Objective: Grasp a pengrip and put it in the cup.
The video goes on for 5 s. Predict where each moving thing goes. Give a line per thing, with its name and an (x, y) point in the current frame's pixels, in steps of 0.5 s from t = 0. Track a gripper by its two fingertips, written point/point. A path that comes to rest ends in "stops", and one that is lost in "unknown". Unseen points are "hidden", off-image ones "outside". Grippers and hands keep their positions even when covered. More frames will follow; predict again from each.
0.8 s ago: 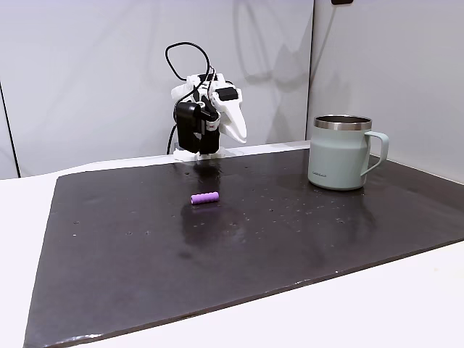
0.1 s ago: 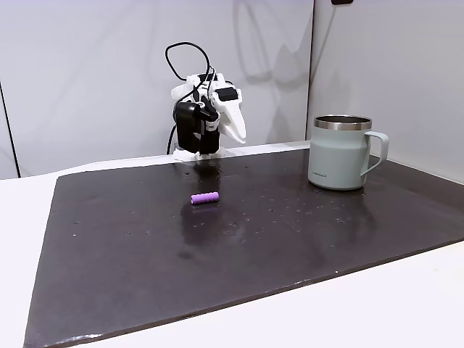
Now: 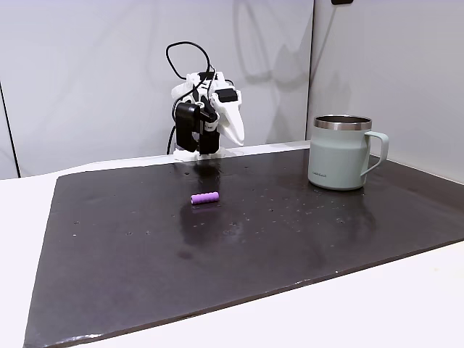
purple pen grip: (204, 198) (204, 198) (204, 198) (204, 198) (204, 198) (204, 198) (204, 198) (203, 190) (209, 137) (212, 93) (245, 72)
white robot gripper: (240, 146)/(243, 143) (228, 117)/(233, 107) (208, 122)/(213, 114) (202, 143)/(209, 140) (199, 167)/(209, 170) (197, 189)/(208, 198) (198, 200)/(204, 208) (196, 192)/(198, 196) (202, 138)/(204, 141) (204, 94)/(206, 95) (235, 73)/(241, 72)

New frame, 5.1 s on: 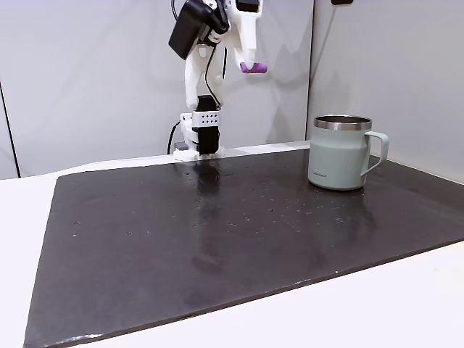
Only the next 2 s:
purple pen grip: (254, 68) (302, 79) (333, 84) (346, 109) hidden
white robot gripper: (243, 70)/(249, 69) (292, 82)/(299, 80) (325, 87)/(333, 86) (337, 91)/(361, 78) (337, 91)/(377, 66)

